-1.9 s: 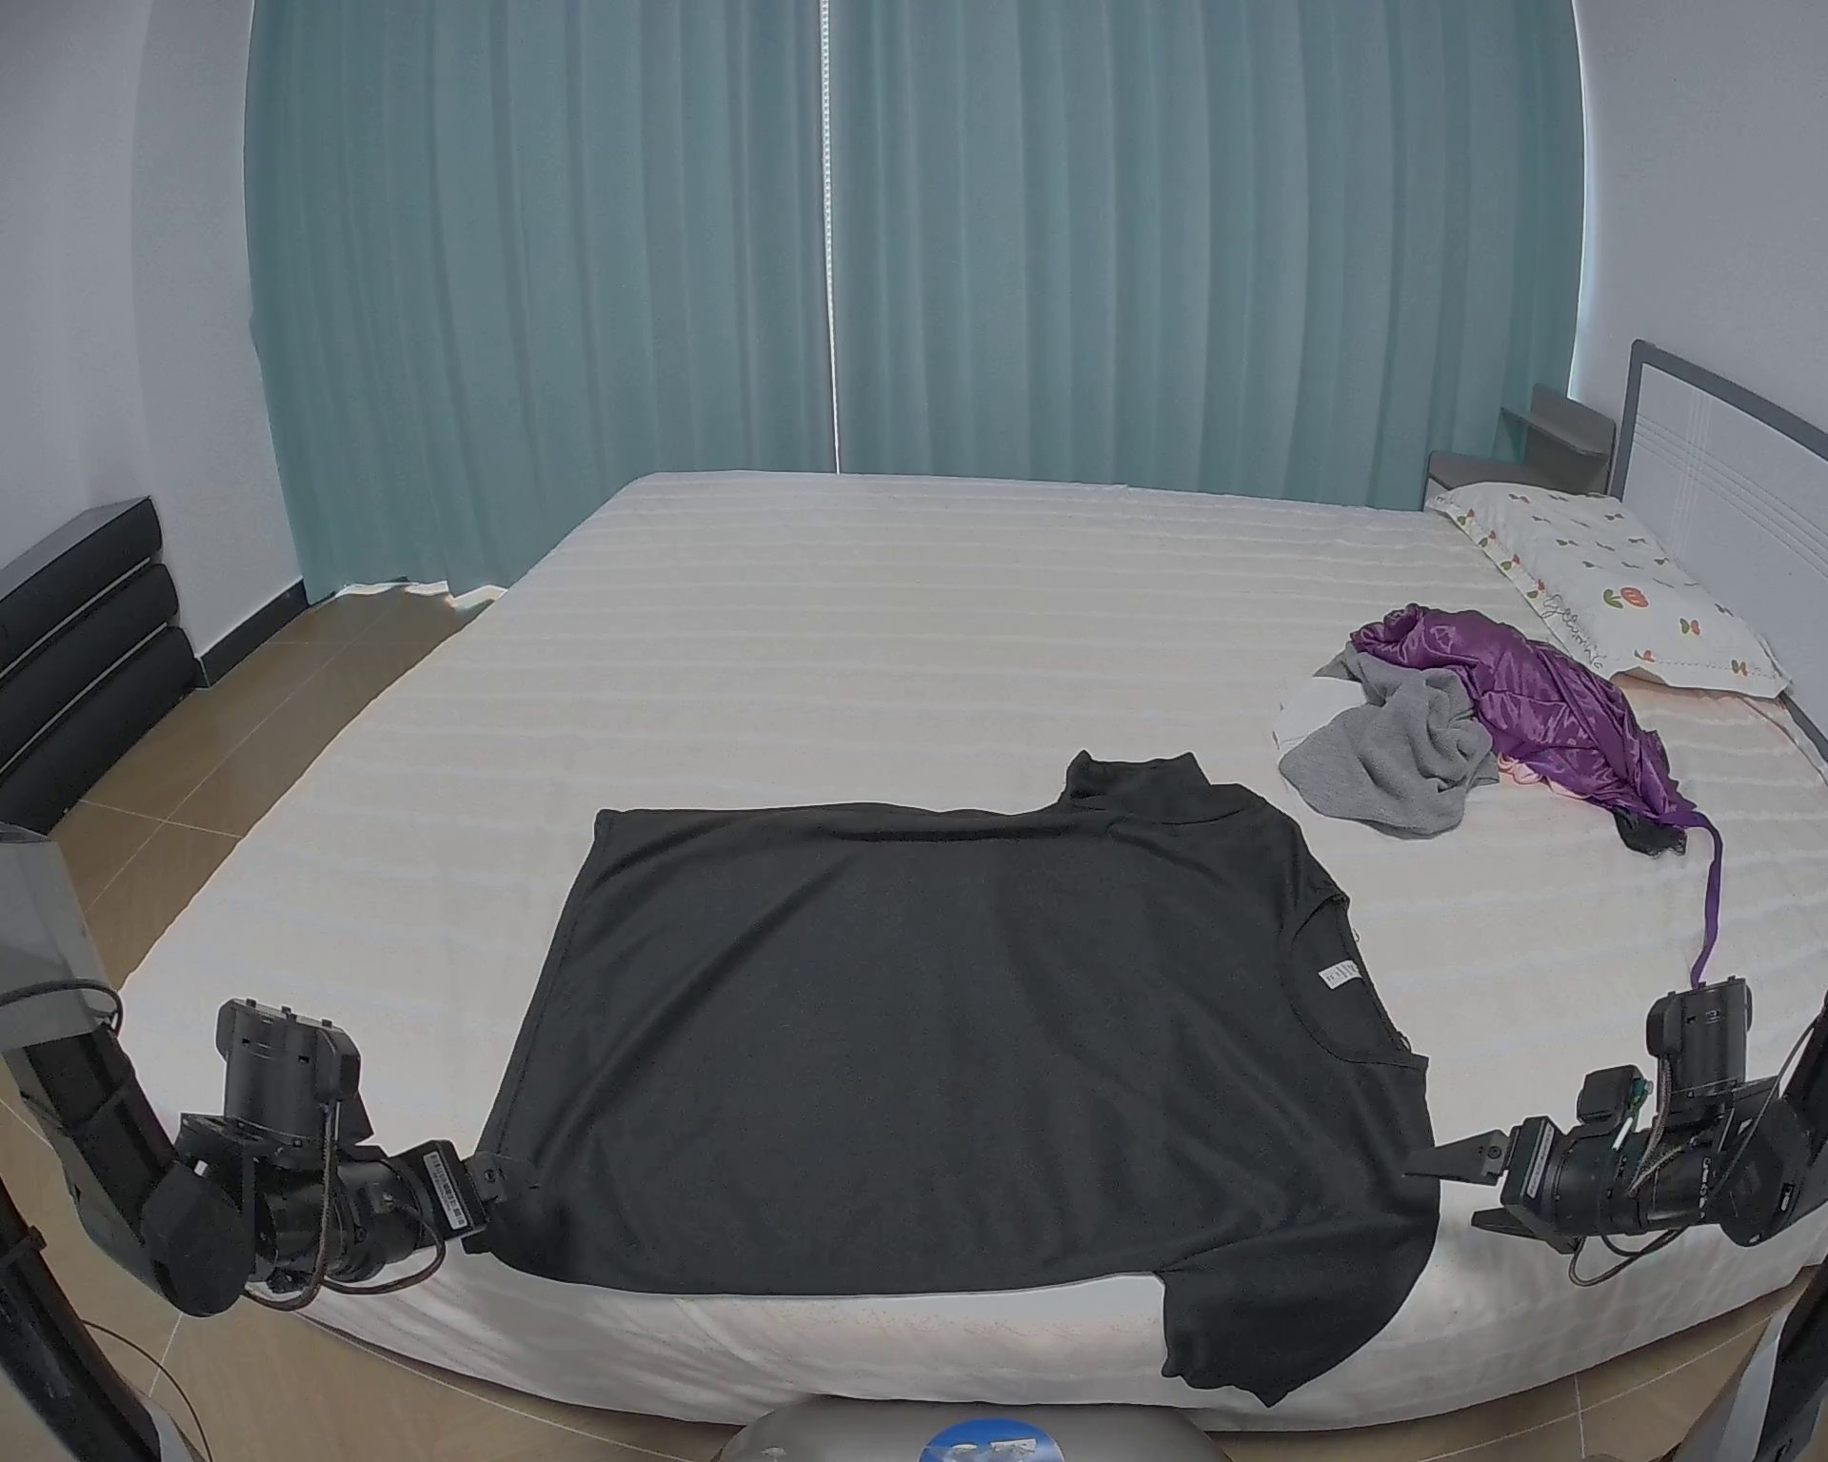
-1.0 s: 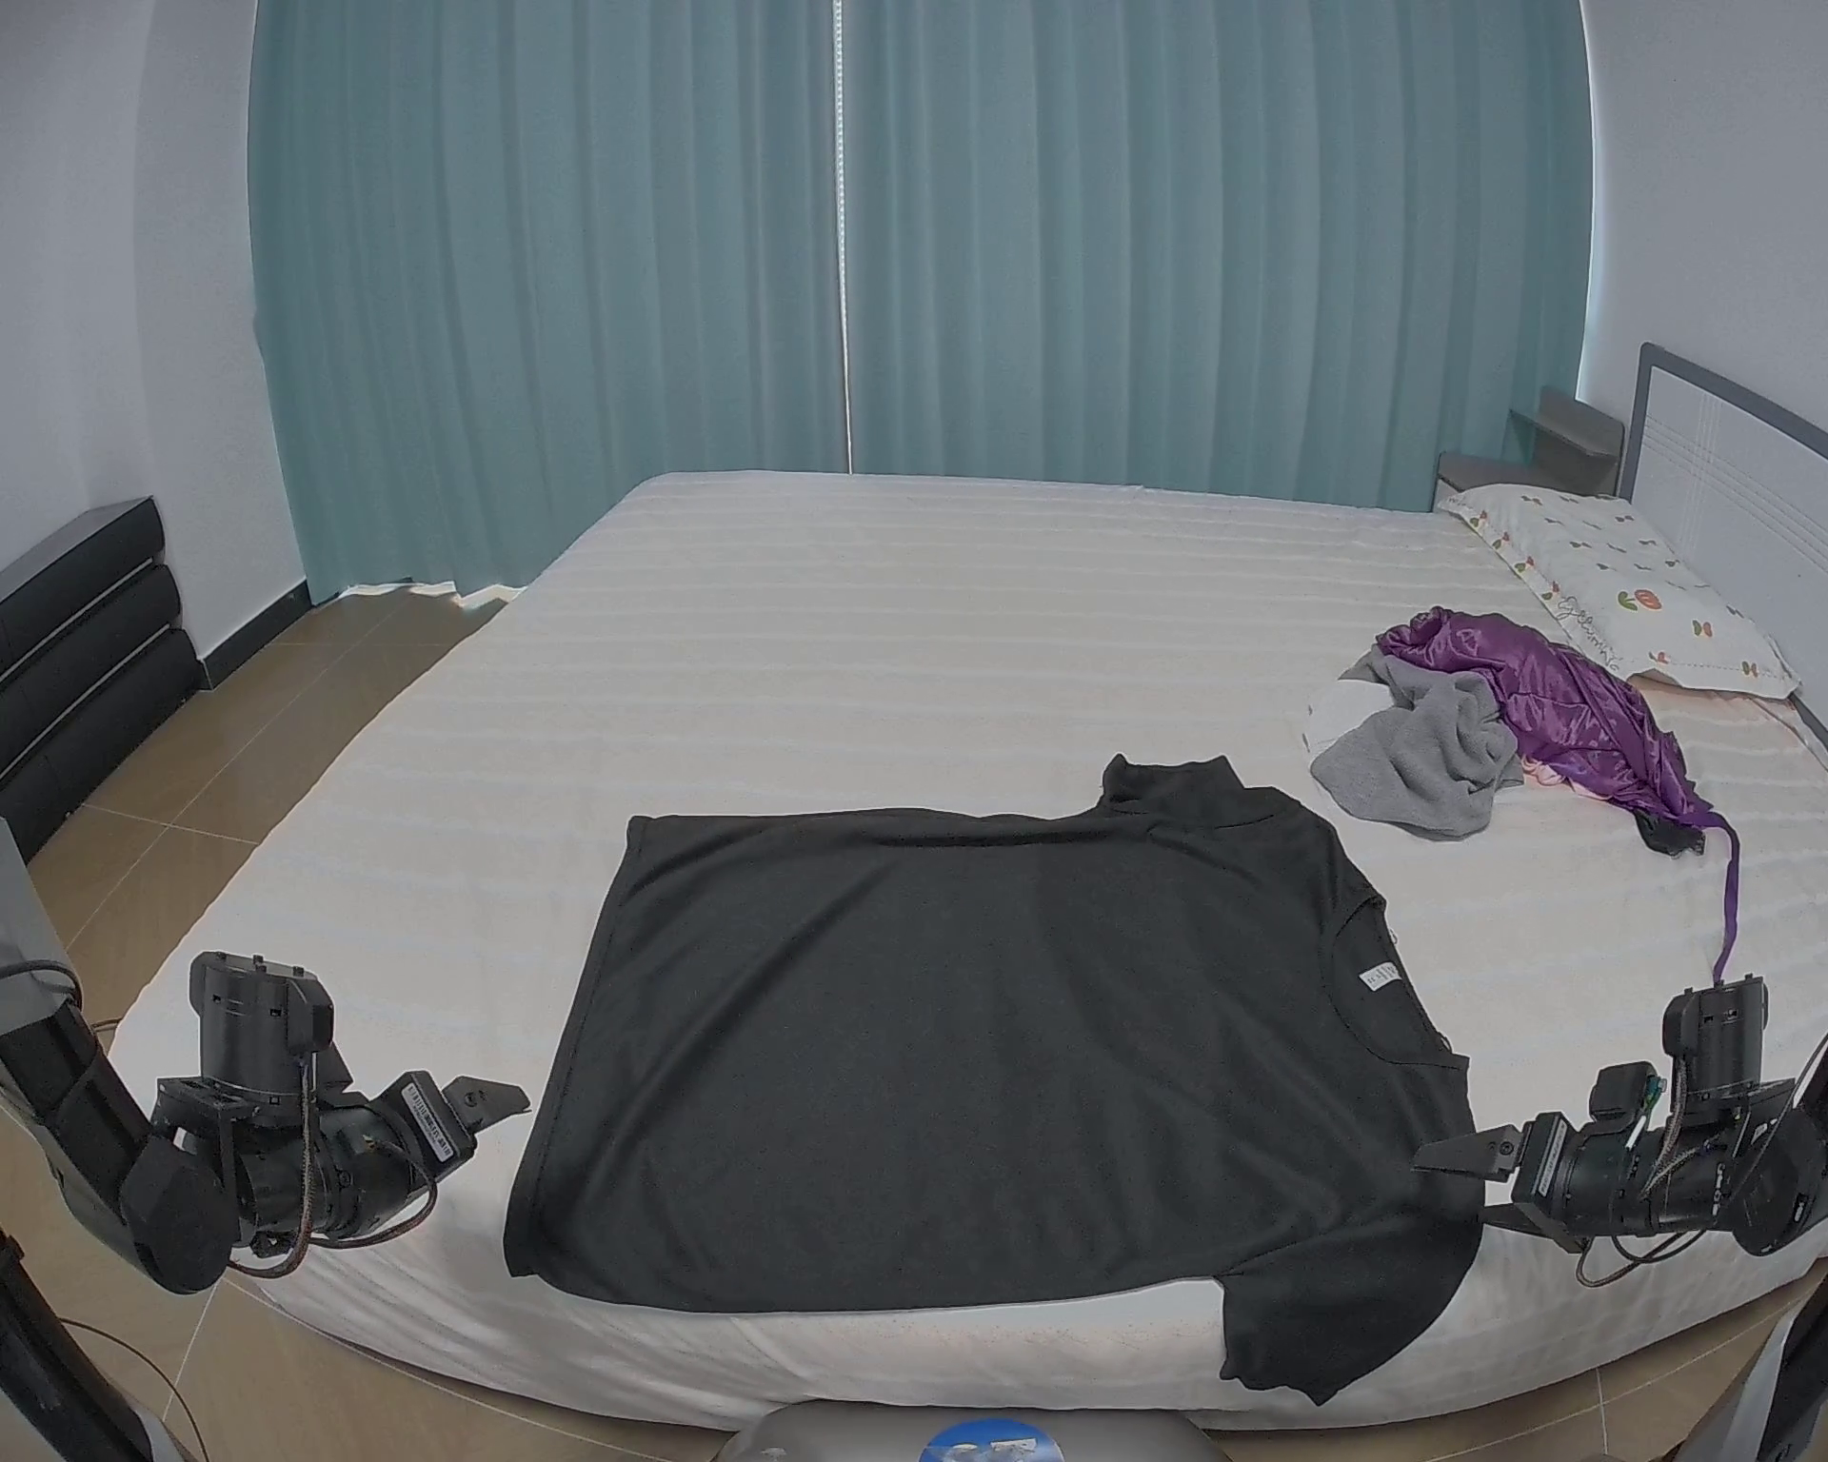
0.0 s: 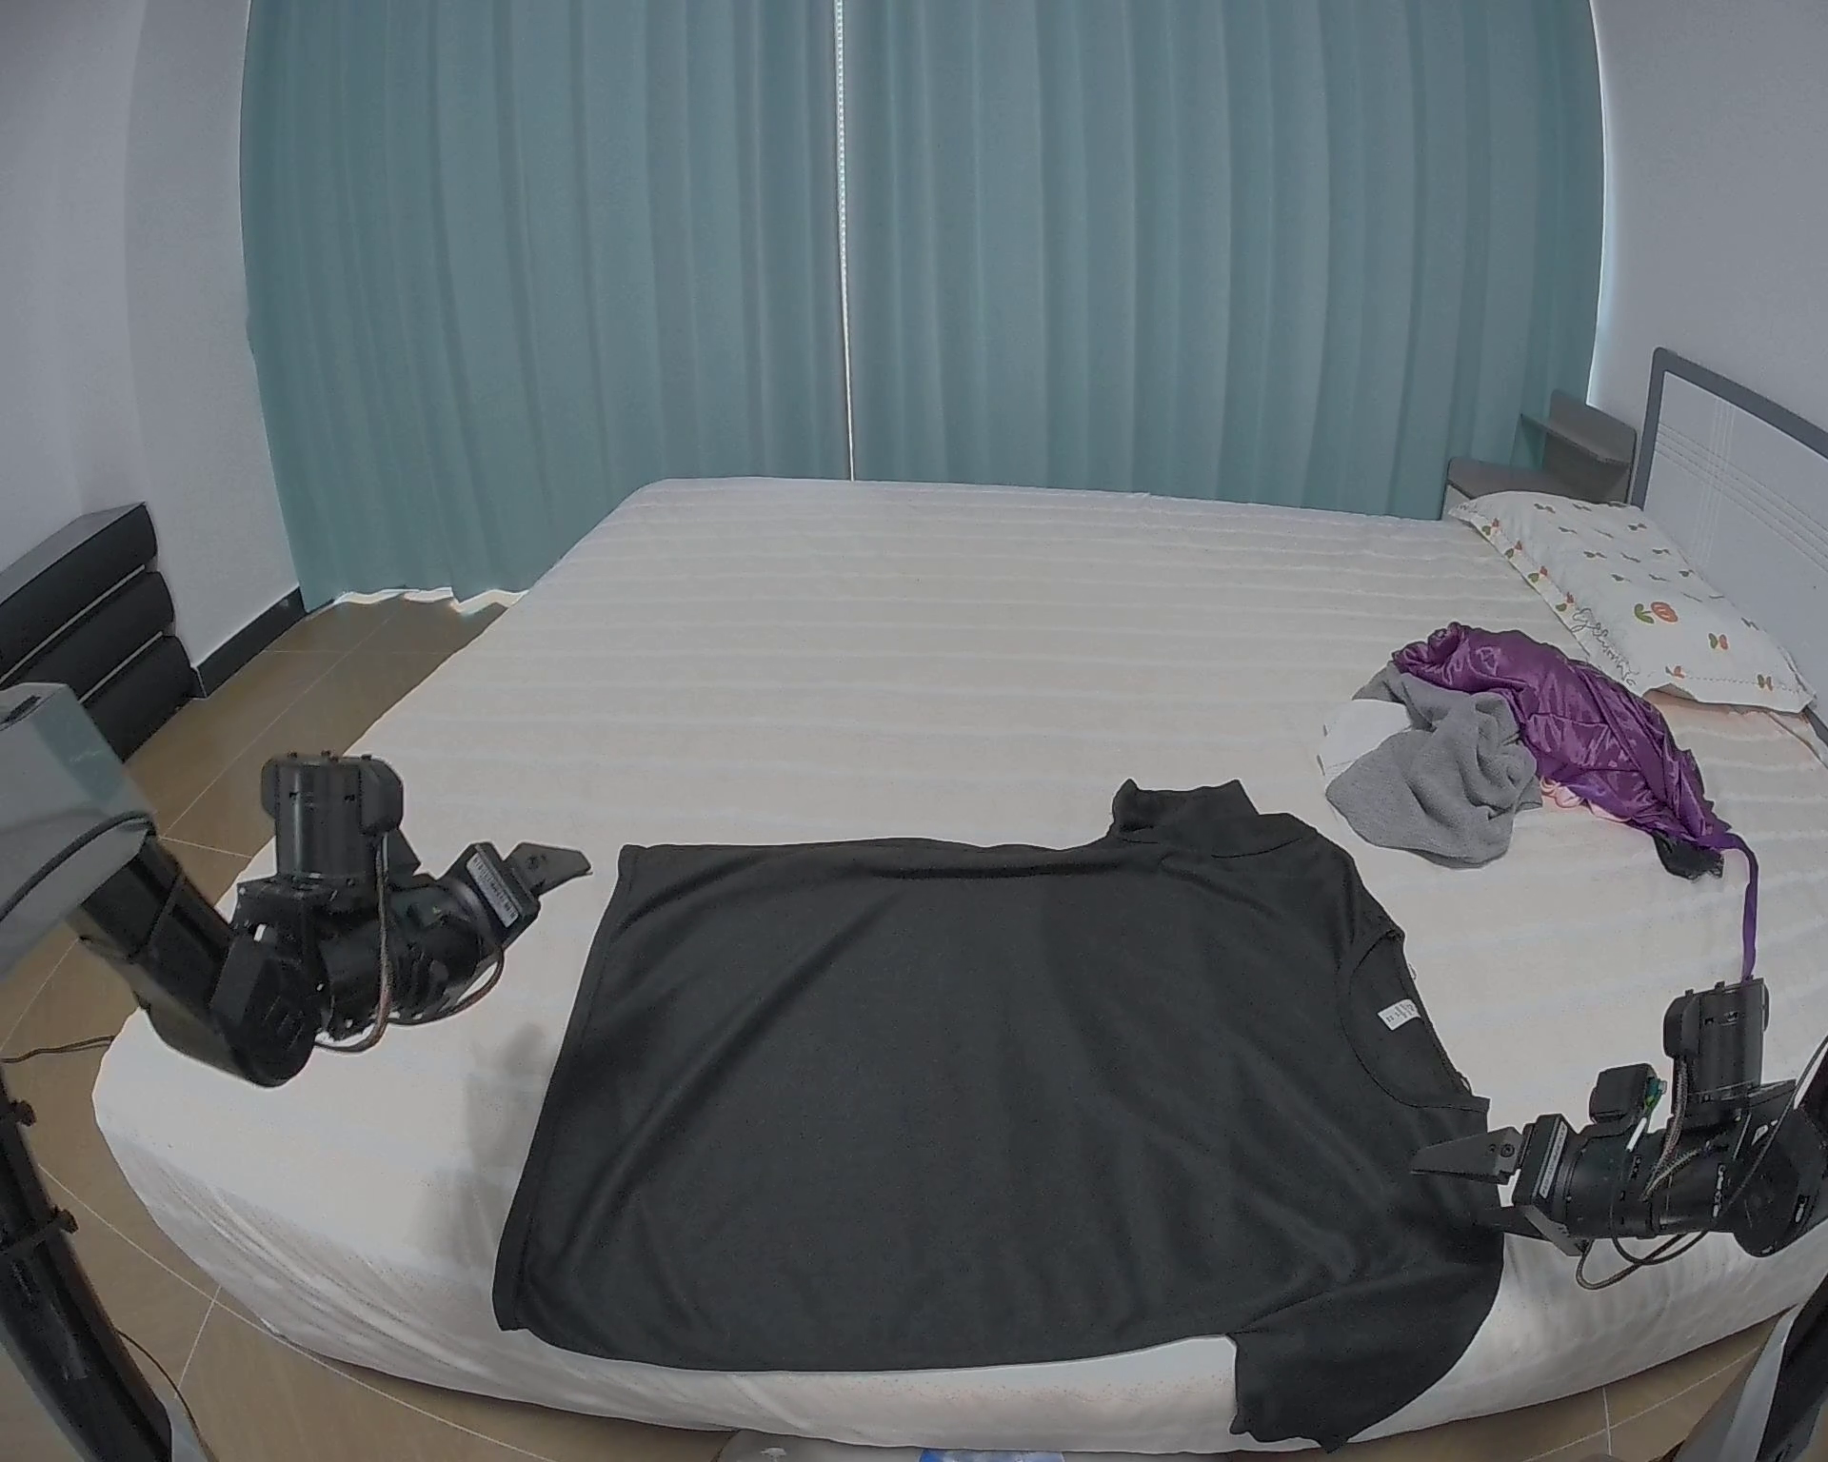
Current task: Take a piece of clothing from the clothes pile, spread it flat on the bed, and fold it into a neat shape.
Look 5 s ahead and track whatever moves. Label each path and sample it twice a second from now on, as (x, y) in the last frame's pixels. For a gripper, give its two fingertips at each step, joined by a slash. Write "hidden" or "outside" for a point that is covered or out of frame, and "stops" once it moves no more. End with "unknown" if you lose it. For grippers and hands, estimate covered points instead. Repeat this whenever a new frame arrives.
robot's left gripper: (493, 952)/(578, 866) (577, 841)/(654, 764) (603, 849)/(675, 779) (623, 852)/(661, 817) (616, 809)/(620, 805) (612, 805)/(616, 801) (608, 795)/(612, 791) (587, 833)/(639, 776) (543, 876)/(602, 791) (508, 995)/(572, 898) (496, 1118)/(561, 1022)

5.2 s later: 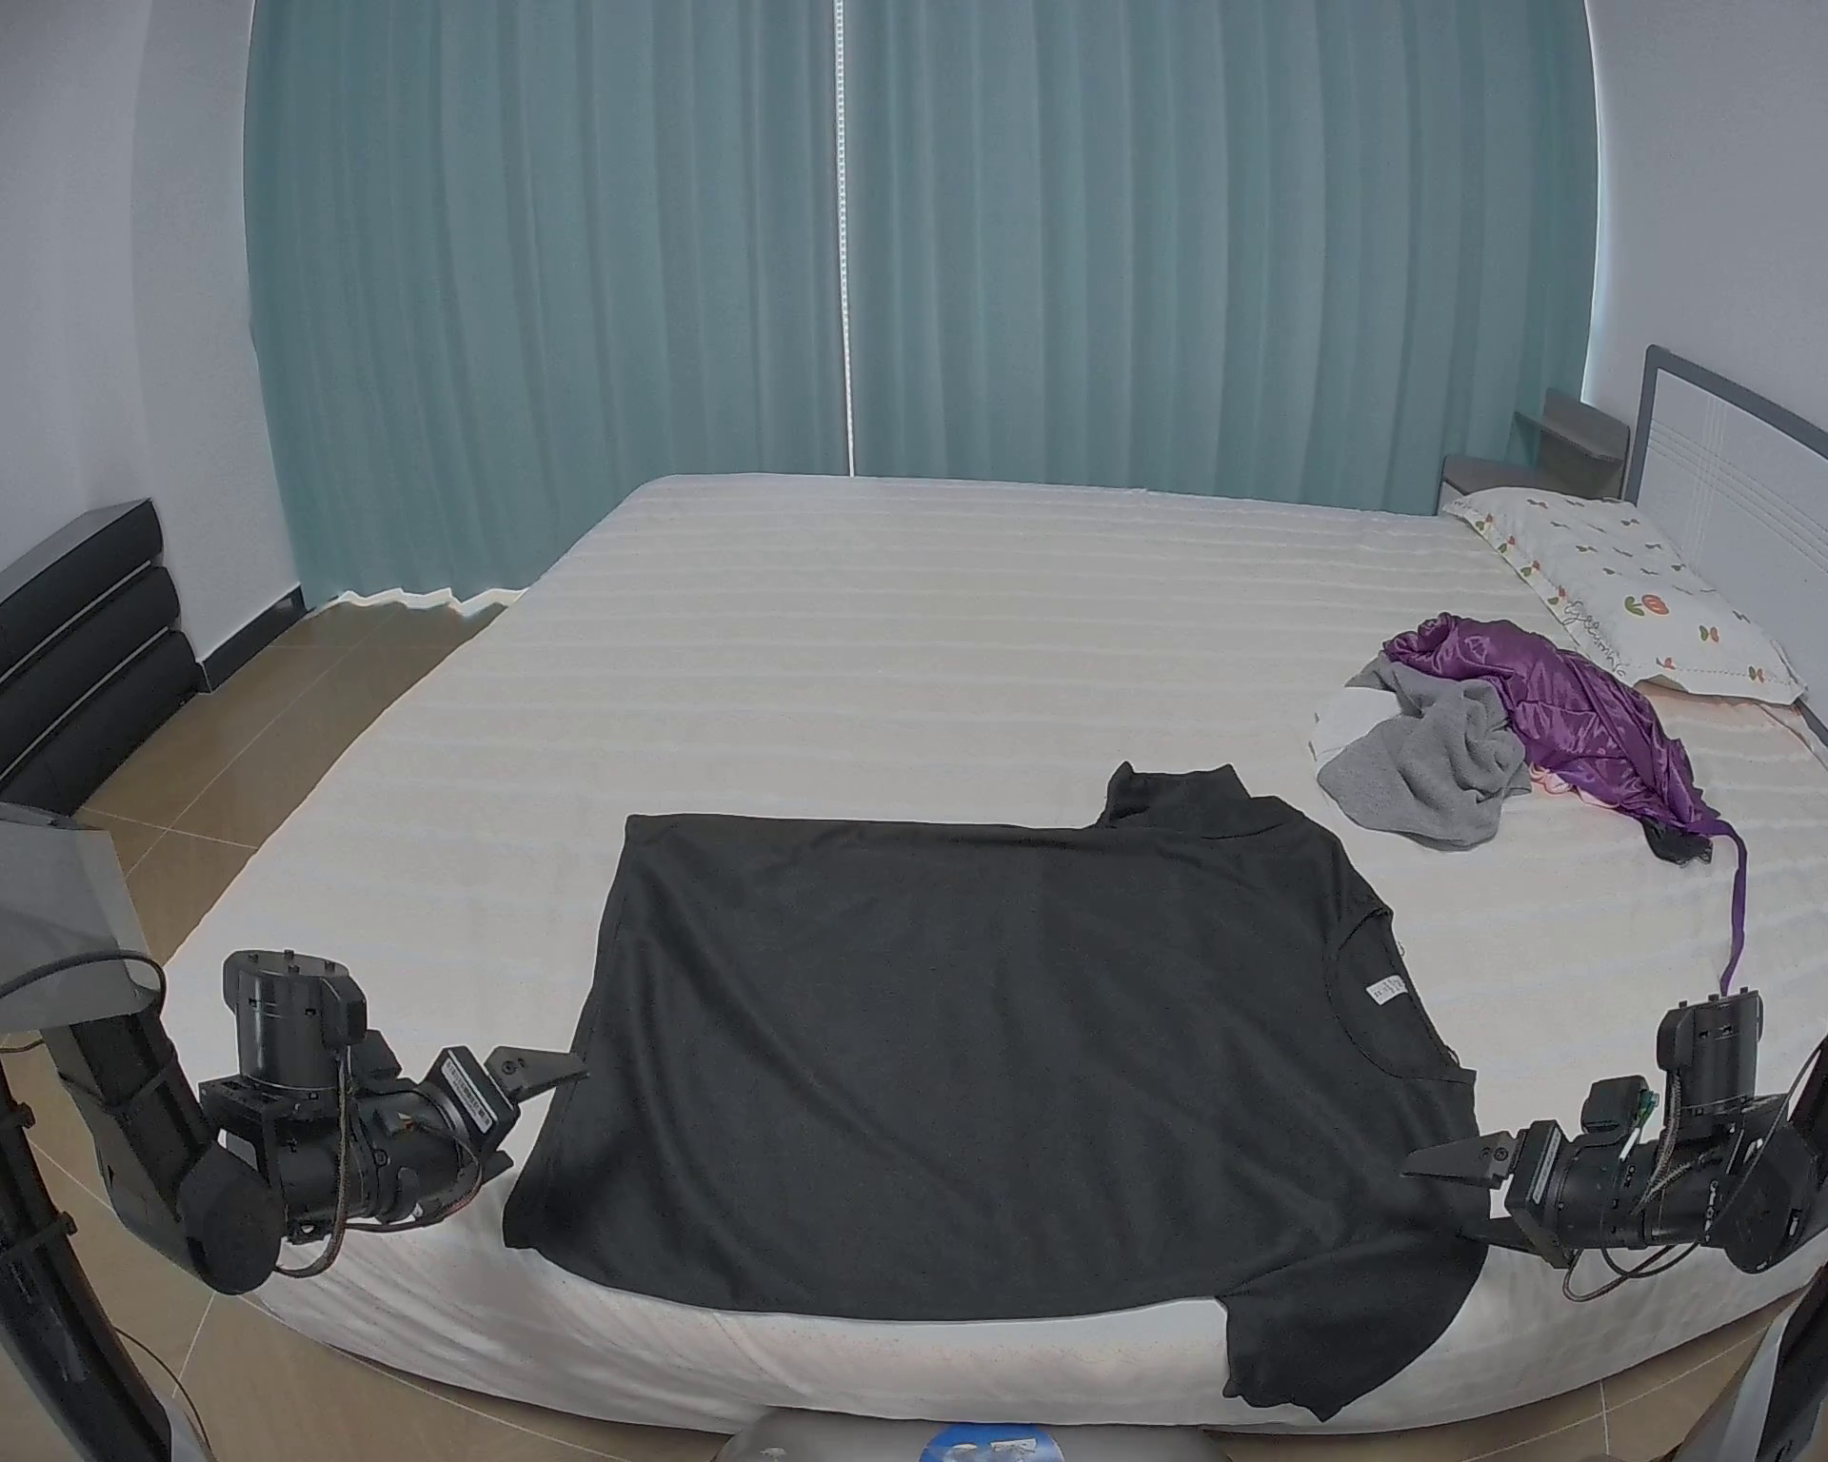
robot's left gripper: (506, 1151)/(575, 1061) (515, 1215)/(602, 1150) (516, 1225)/(603, 1160) (537, 1220)/(579, 1189) (536, 1218)/(542, 1214) (512, 1203)/(517, 1198) (513, 1204)/(518, 1199) (519, 1209)/(525, 1204) (528, 1210)/(533, 1205) stops
robot's right gripper: (1410, 1167)/(1468, 1227) (1407, 1171)/(1465, 1231) (1407, 1171)/(1465, 1231) (1408, 1171)/(1465, 1231) (1406, 1174)/(1466, 1230) (1421, 1151)/(1488, 1208) (1410, 1125)/(1474, 1178) (1440, 1114)/(1444, 1117) (1431, 1040)/(1434, 1043) (1396, 1014)/(1455, 1066) (1404, 1147)/(1466, 1178)

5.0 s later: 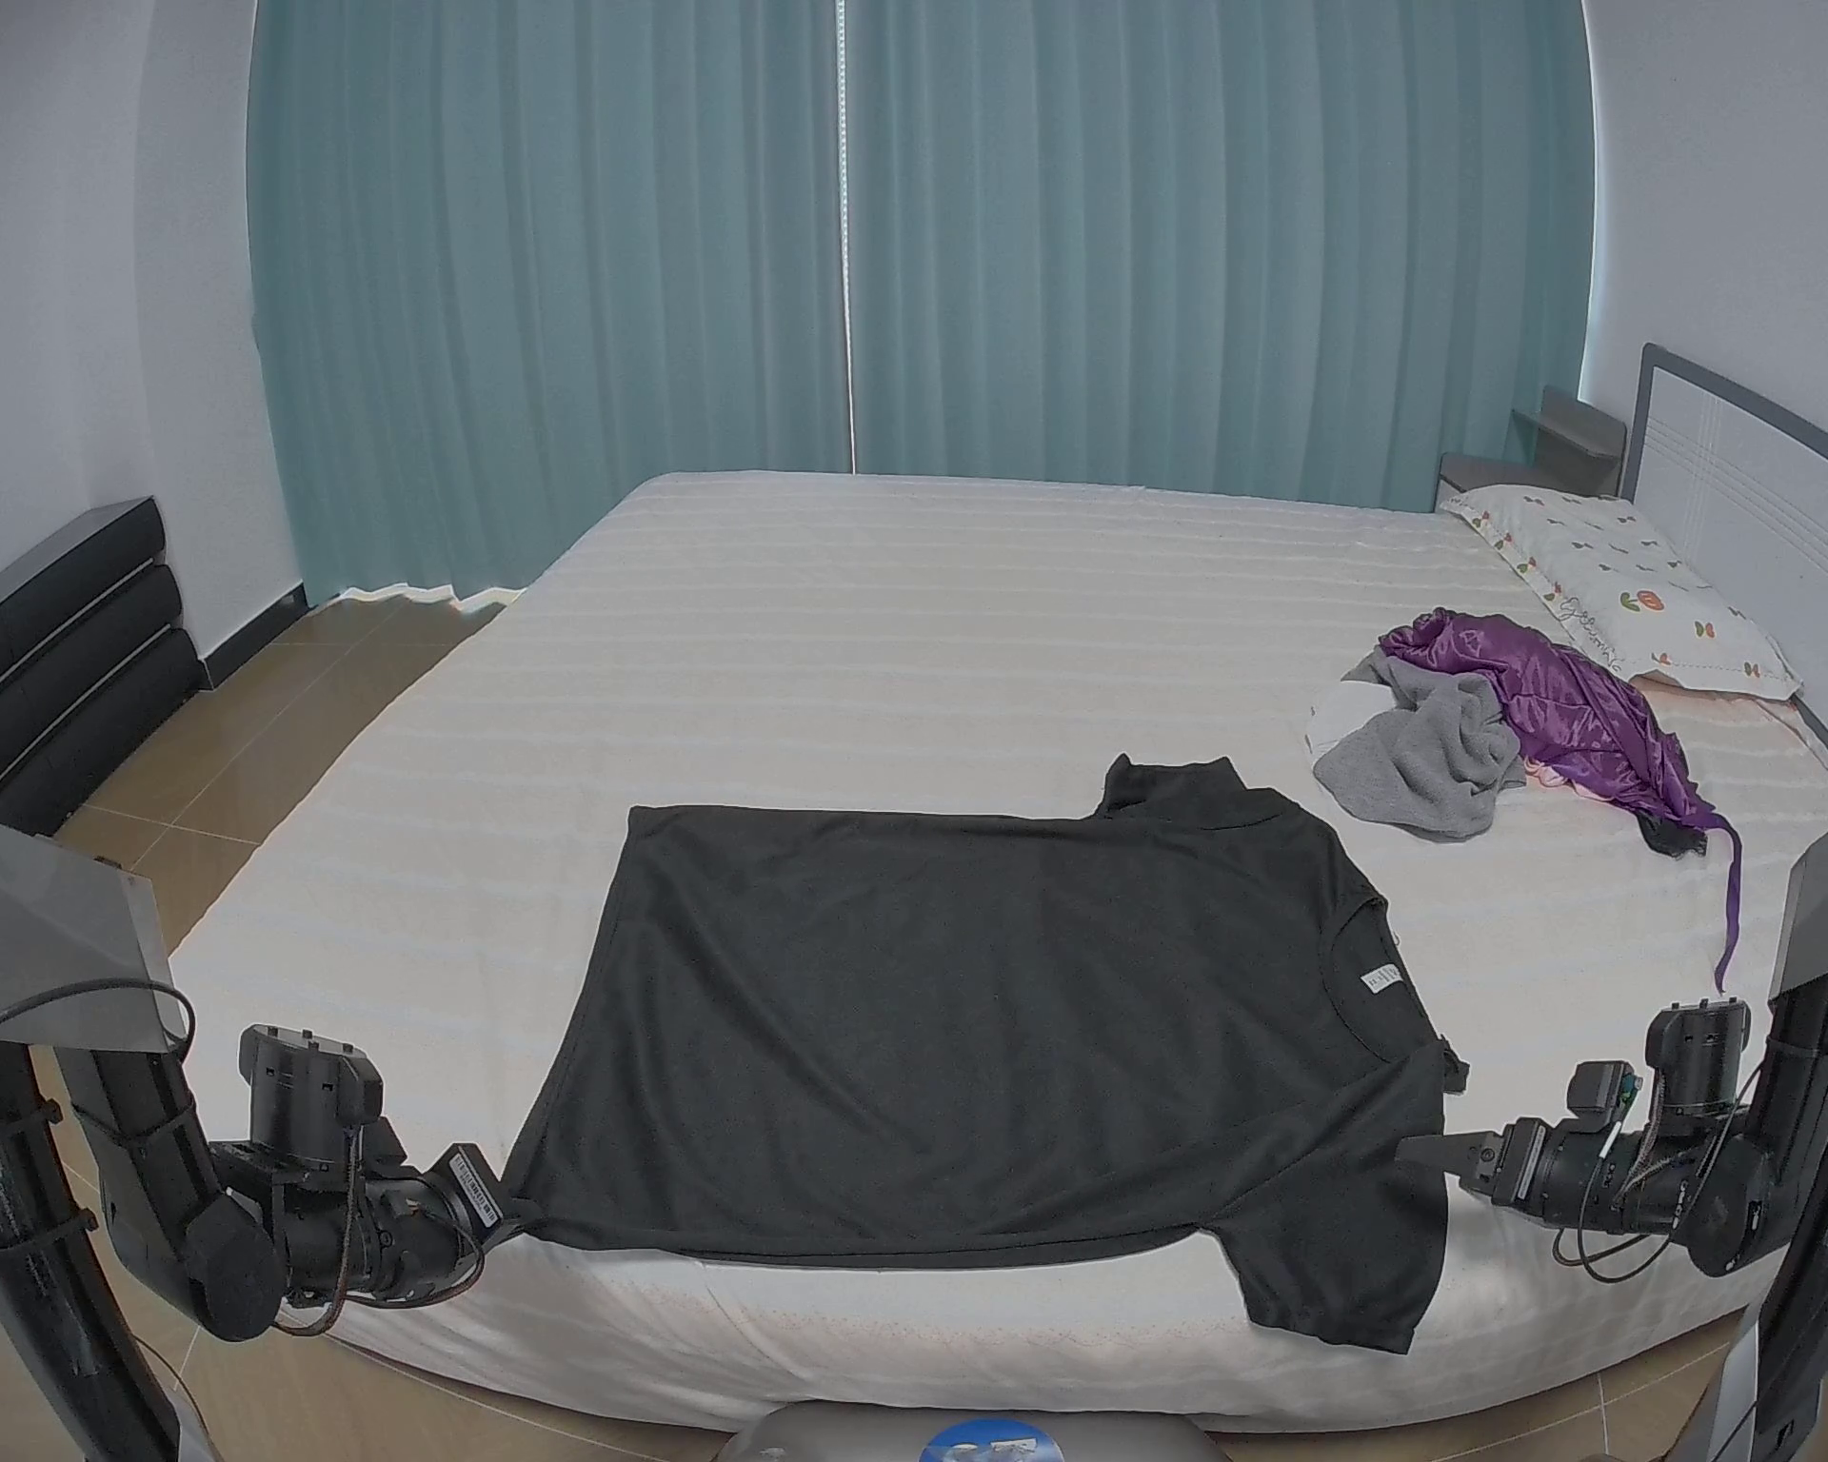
black T-shirt: (1014, 1042) (1014, 1042) (1014, 1042) (1017, 1045) (1020, 1053) (1020, 1066) (1021, 1084) (1024, 1106) (1026, 1120) (1028, 1098) (1026, 1058)
robot's left gripper: (534, 1215)/(539, 1211) (534, 1215)/(539, 1210) (534, 1215)/(539, 1210) (533, 1212)/(538, 1207) (521, 1202)/(526, 1197) (508, 1237)/(514, 1234) (497, 1281)/(503, 1278) (491, 1309)/(498, 1306) (481, 1339)/(488, 1337) (480, 1229)/(487, 1226) (490, 1103)/(497, 1099)
robot's right gripper: (1404, 1147)/(1466, 1178) (1378, 1189)/(1444, 1208) (1377, 1198)/(1423, 1210) (1425, 1201)/(1428, 1202) (1460, 1249)/(1463, 1250) (1491, 1283)/(1494, 1283) (1502, 1300)/(1505, 1300) (1515, 1325)/(1518, 1325) (1533, 1335)/(1536, 1335) (1555, 1266)/(1558, 1267) (1540, 1135)/(1543, 1136)

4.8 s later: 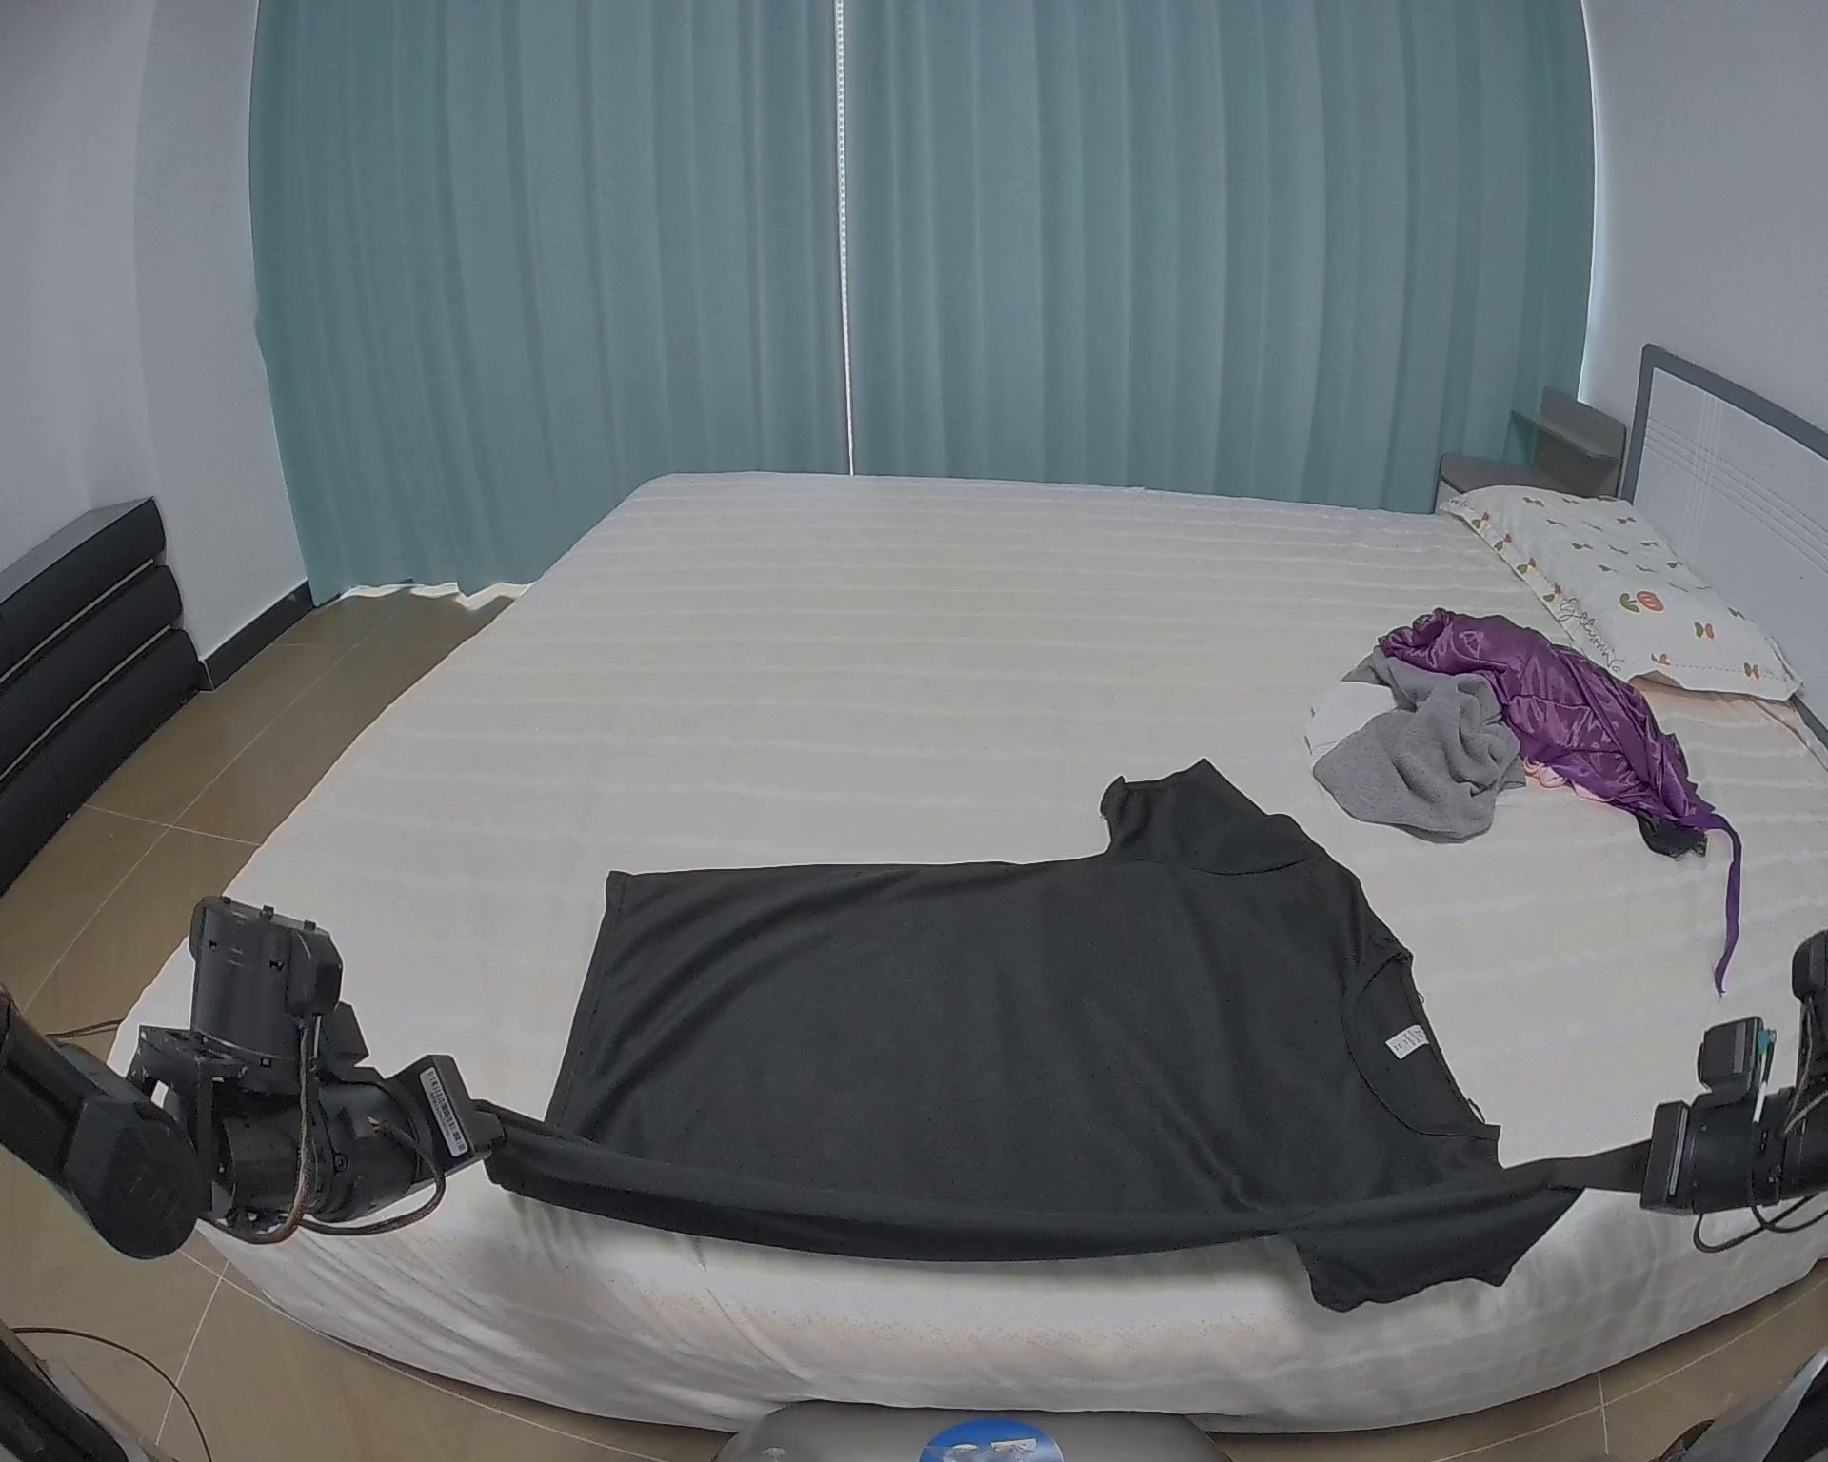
black T-shirt: (1028, 1062) (1023, 1051) (1019, 1047) (1017, 1044) (1017, 1042) (1017, 1040) (1017, 1039) (1017, 1039) (1019, 1039) (974, 1042) (963, 1071)
robot's left gripper: (485, 1130)/(492, 1127) (495, 1088)/(502, 1084) (514, 1084)/(520, 1080) (544, 1069)/(550, 1064) (534, 1048)/(541, 1043) (532, 1036)/(538, 1031) (569, 1036)/(575, 1031) (545, 1076)/(621, 1008) (478, 1109)/(563, 1011) (474, 1157)/(548, 1053) (489, 1215)/(554, 1107)
robot's right gripper: (1554, 1181)/(1557, 1182) (1526, 1118)/(1529, 1119) (1506, 1089)/(1509, 1091) (1471, 1064)/(1475, 1066) (1486, 1072)/(1489, 1074) (1495, 1068)/(1498, 1071) (1451, 1046)/(1454, 1049) (1402, 1036)/(1462, 1085) (1469, 1003)/(1520, 1051) (1468, 981)/(1498, 1042) (1423, 1054)/(1450, 1133)

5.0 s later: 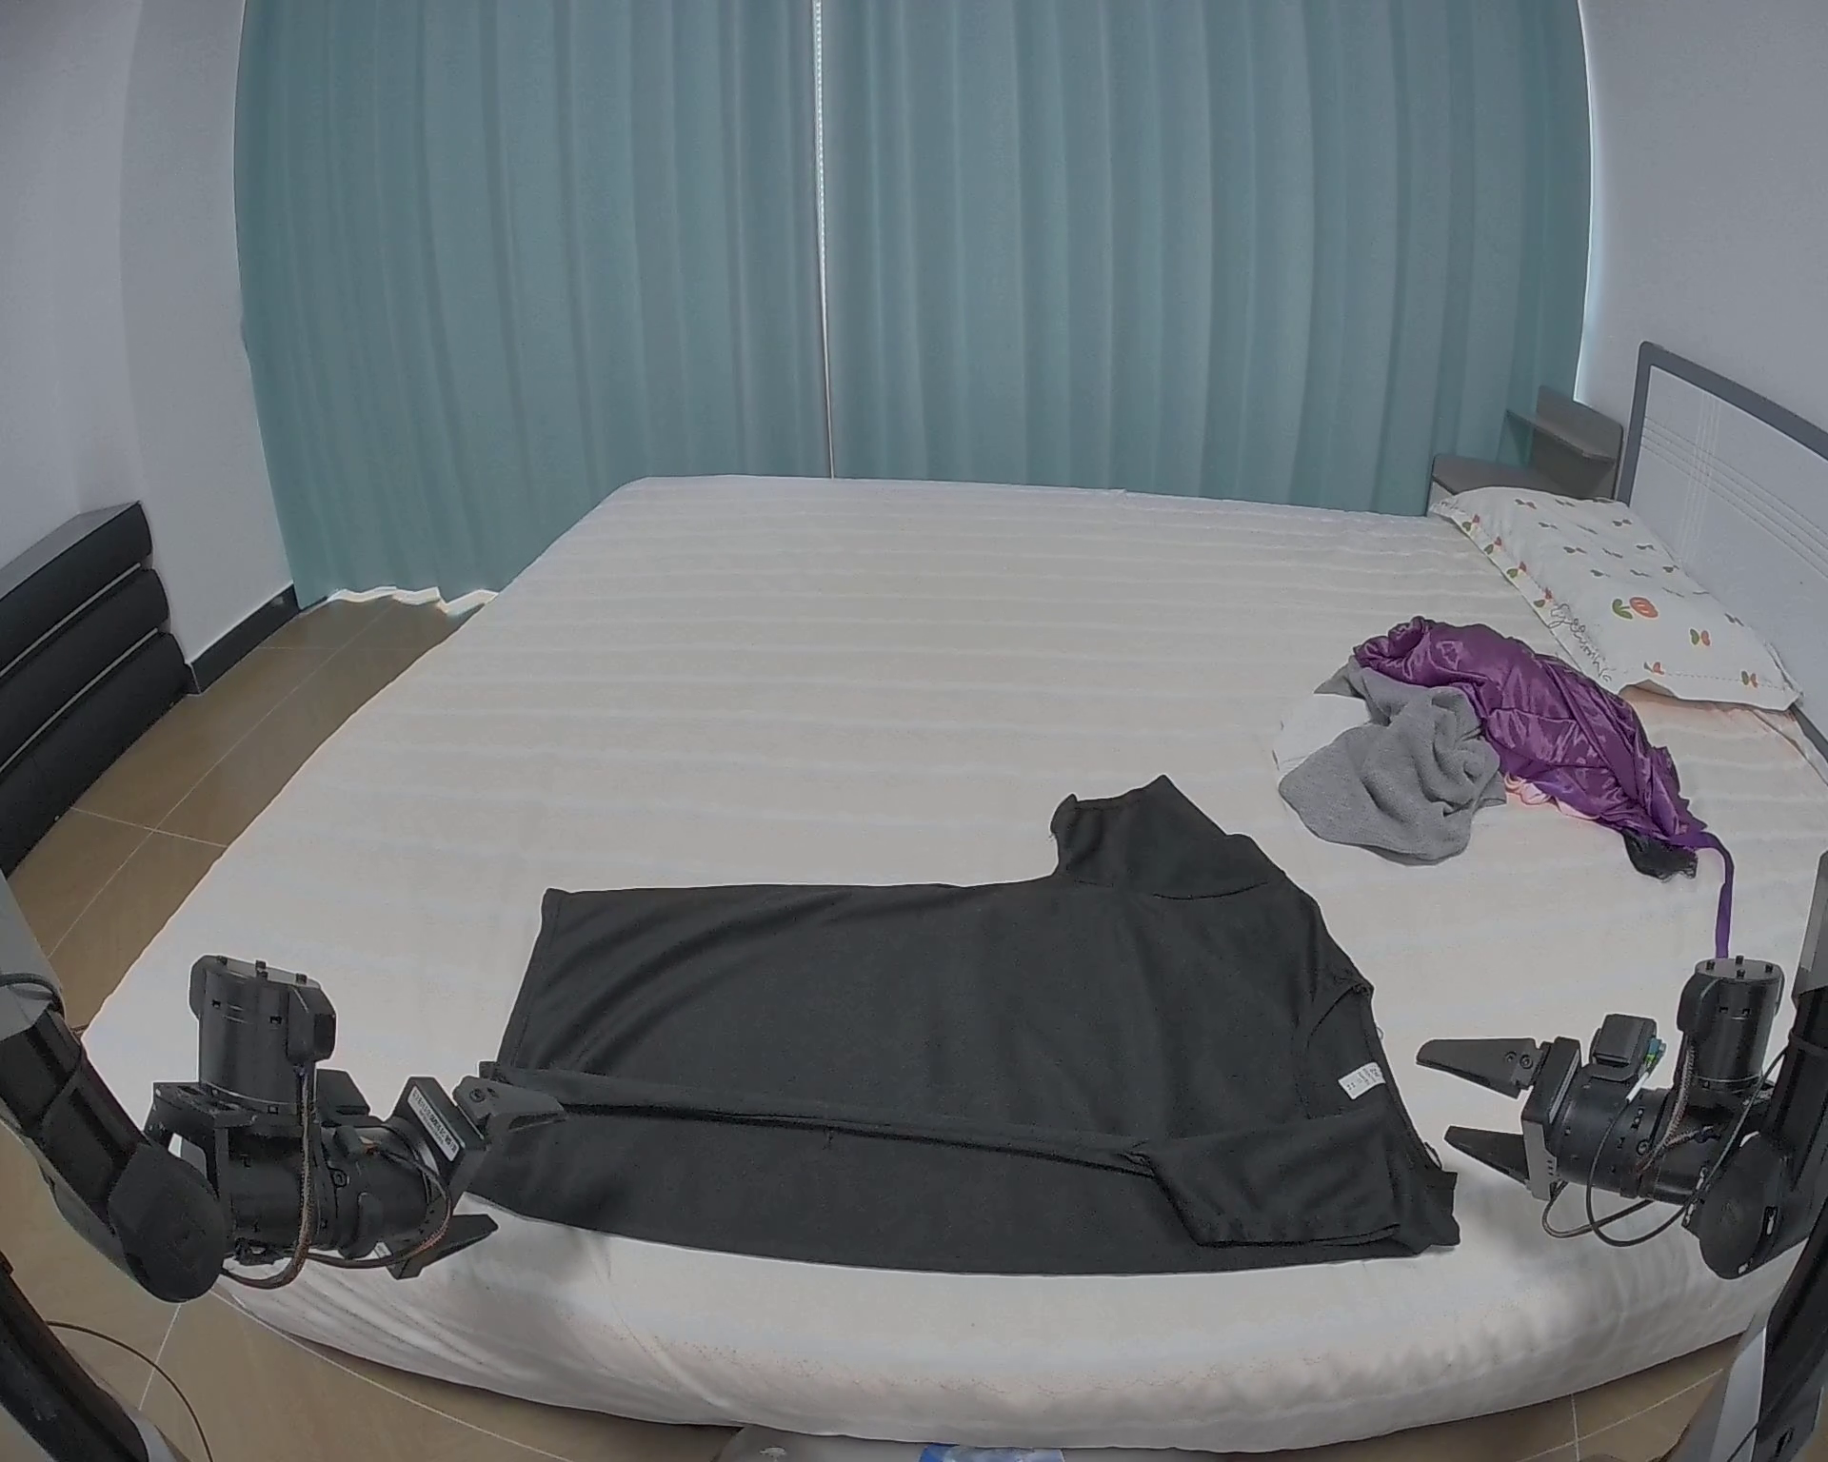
robot's left gripper: (489, 1215)/(554, 1107) (497, 1224)/(556, 1117) (483, 1149)/(541, 1039) (569, 1118)/(667, 1026) (579, 1108)/(674, 1021) (574, 1045)/(647, 942) (526, 1010)/(589, 904) (499, 1035)/(586, 960) (500, 1052)/(588, 979) (531, 1029)/(537, 1024) (509, 1011)/(515, 1006)
robot's right gripper: (1423, 1054)/(1450, 1133) (1422, 1065)/(1456, 1146) (1400, 1081)/(1437, 1159) (1380, 1095)/(1422, 1170) (1363, 1103)/(1408, 1175) (1348, 1113)/(1396, 1182) (1340, 1122)/(1390, 1189) (1339, 1123)/(1389, 1190) (1334, 1126)/(1385, 1193) (1334, 1120)/(1388, 1185) (1300, 1046)/(1362, 1089)

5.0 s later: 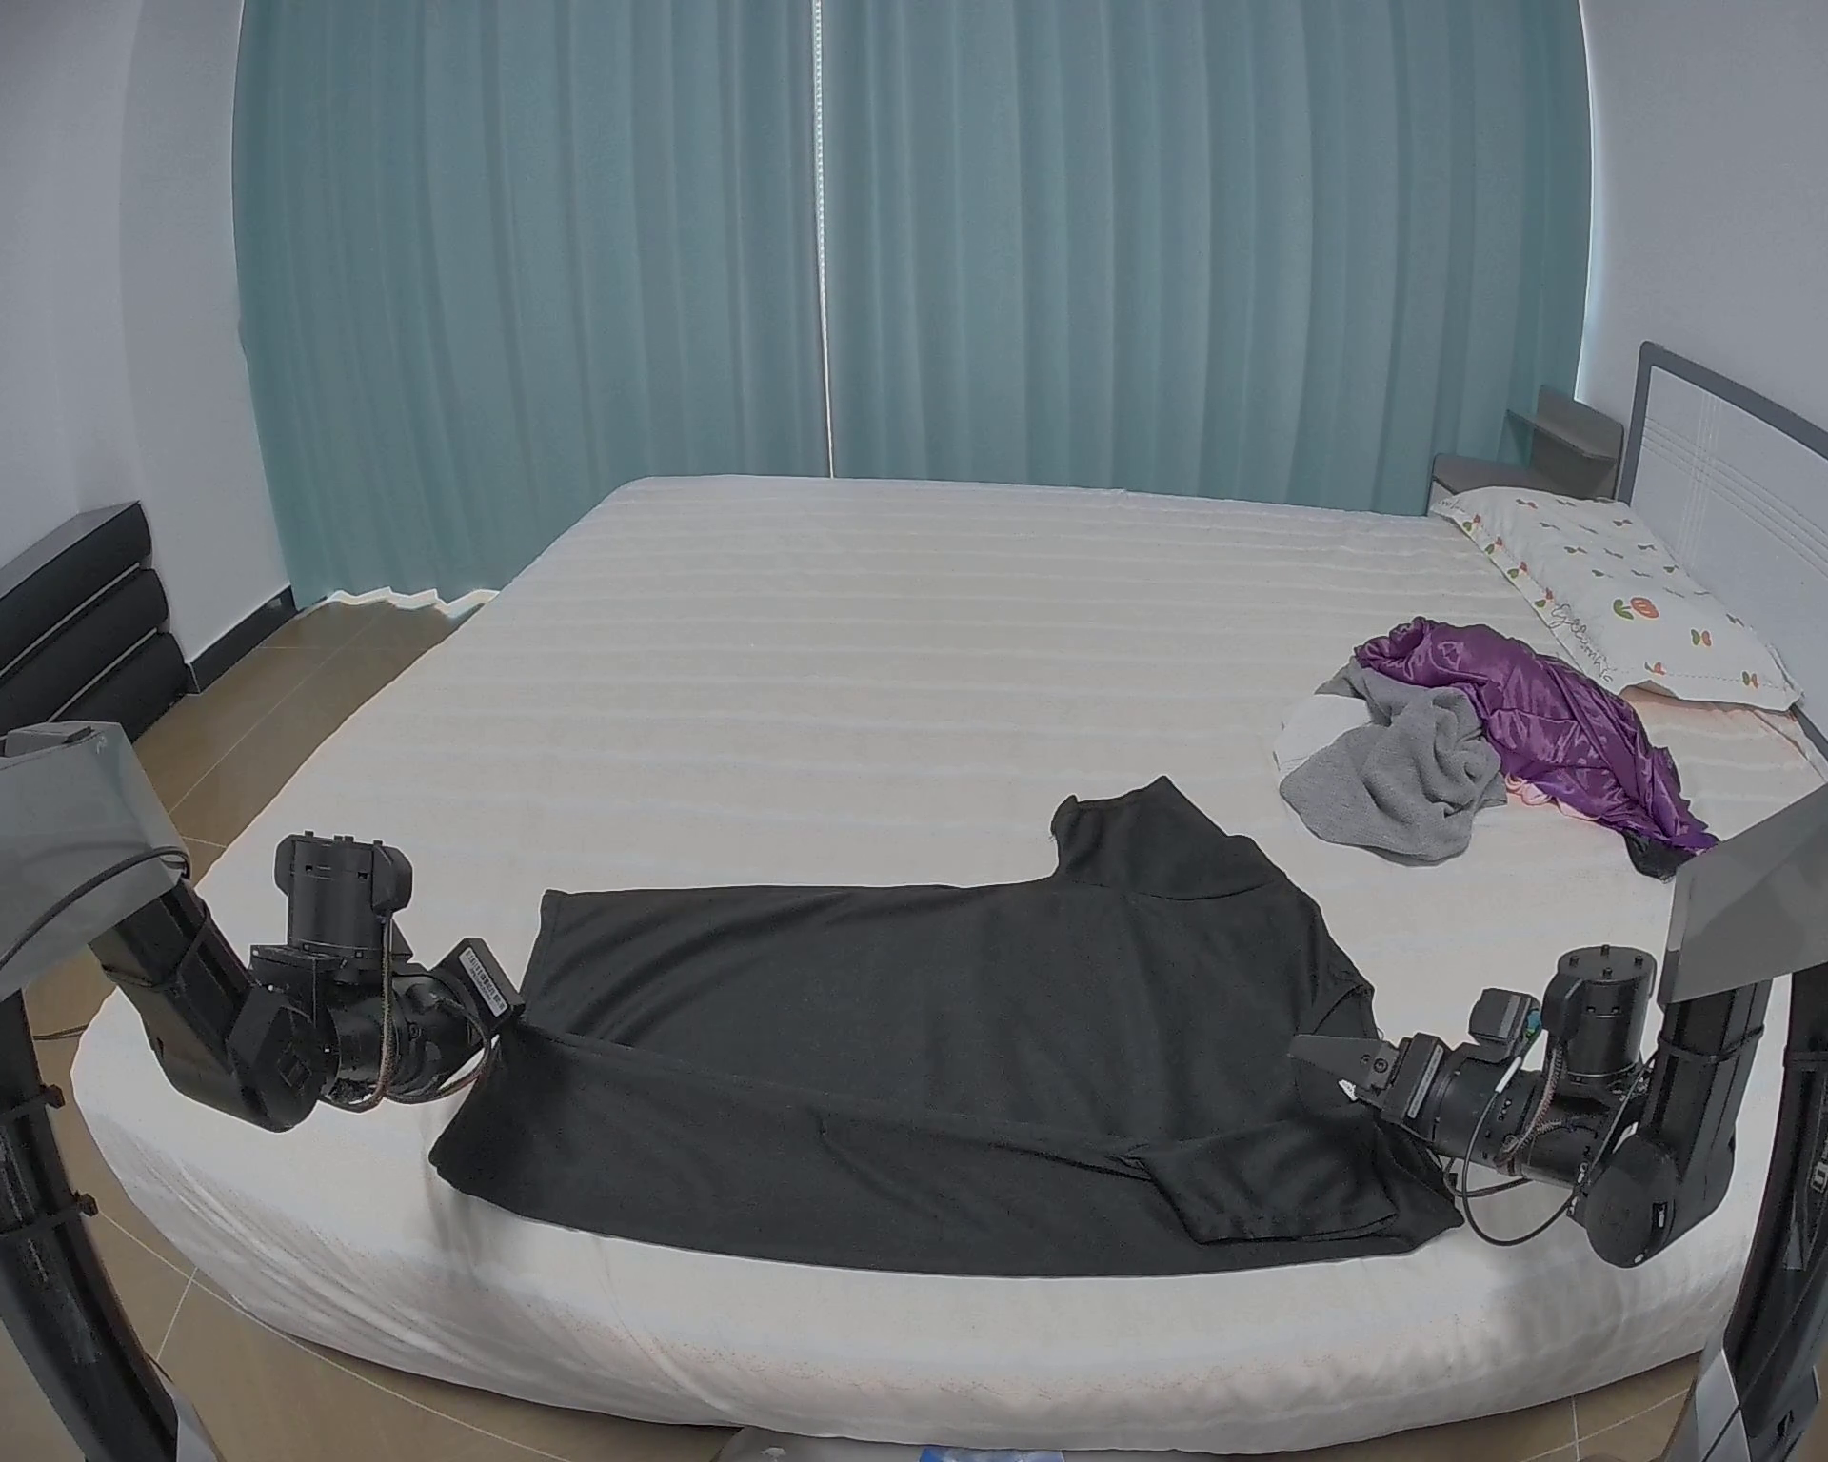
robot's left gripper: (509, 1011)/(515, 1006) (508, 1009)/(514, 1004) (507, 1008)/(513, 1003) (502, 1013)/(508, 1009) (466, 1035)/(472, 1030) (433, 1062)/(439, 1057) (422, 1078)/(428, 1073) (417, 1063)/(423, 1058) (462, 1053)/(467, 1048) (505, 1065)/(511, 1060) (483, 1095)/(555, 1036)
robot's right gripper: (1300, 1046)/(1362, 1089) (1285, 1065)/(1354, 1094) (1305, 1085)/(1364, 1111) (1347, 1116)/(1351, 1117) (1390, 1083)/(1393, 1084) (1426, 1047)/(1429, 1049) (1449, 1060)/(1452, 1061) (1445, 1052)/(1448, 1054) (1401, 1026)/(1404, 1028) (1357, 1027)/(1360, 1029) (1316, 1030)/(1364, 1063)

